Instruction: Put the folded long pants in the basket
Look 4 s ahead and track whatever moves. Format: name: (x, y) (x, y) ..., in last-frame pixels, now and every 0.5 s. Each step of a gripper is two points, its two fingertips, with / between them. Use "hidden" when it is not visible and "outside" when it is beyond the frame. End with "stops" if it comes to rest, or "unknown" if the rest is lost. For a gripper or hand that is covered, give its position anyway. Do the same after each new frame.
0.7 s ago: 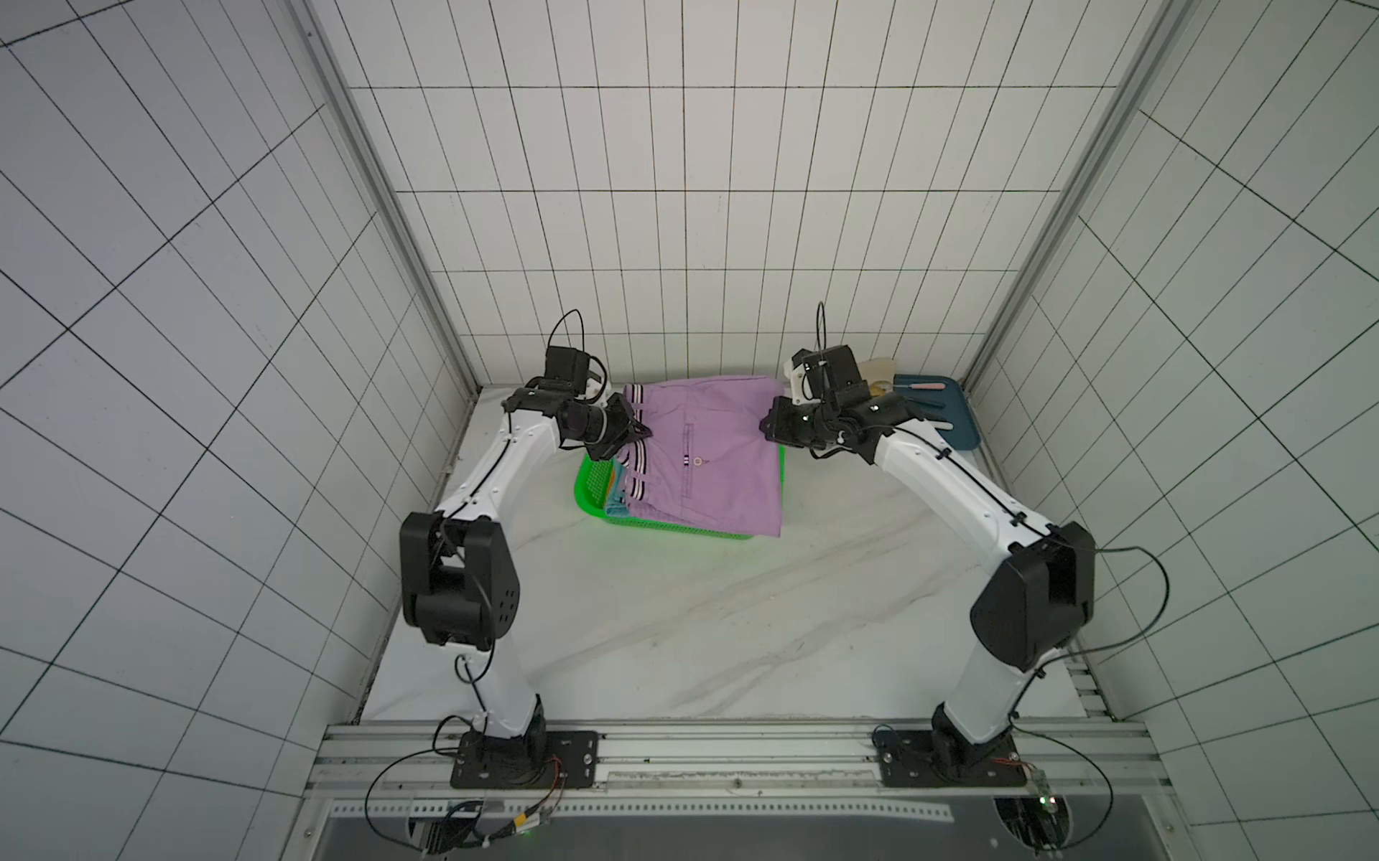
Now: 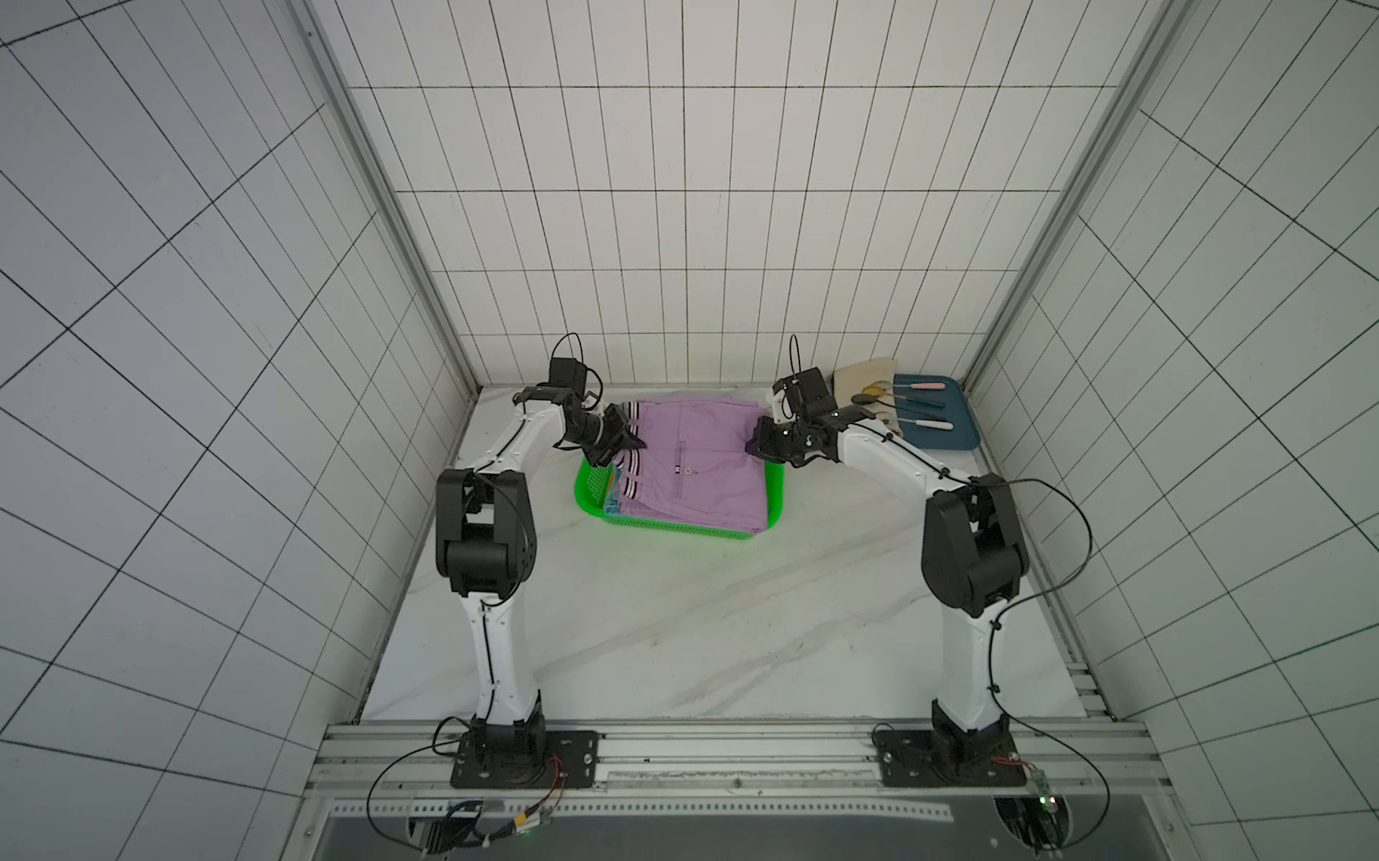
robot's left gripper: (640, 448)/(642, 445) (606, 457)/(629, 434) (637, 465)/(638, 465) (637, 474)/(638, 474) (649, 429)/(650, 429) (589, 433)/(620, 411) (500, 533)/(553, 512) (490, 502)/(539, 480) (508, 483)/(558, 468)
robot's right gripper: (751, 447)/(753, 447) (766, 431)/(787, 437) (740, 456)/(749, 456) (750, 462)/(761, 464) (750, 424)/(763, 426) (816, 413)/(864, 420) (896, 521)/(957, 528) (929, 501)/(984, 517) (920, 497)/(975, 513)

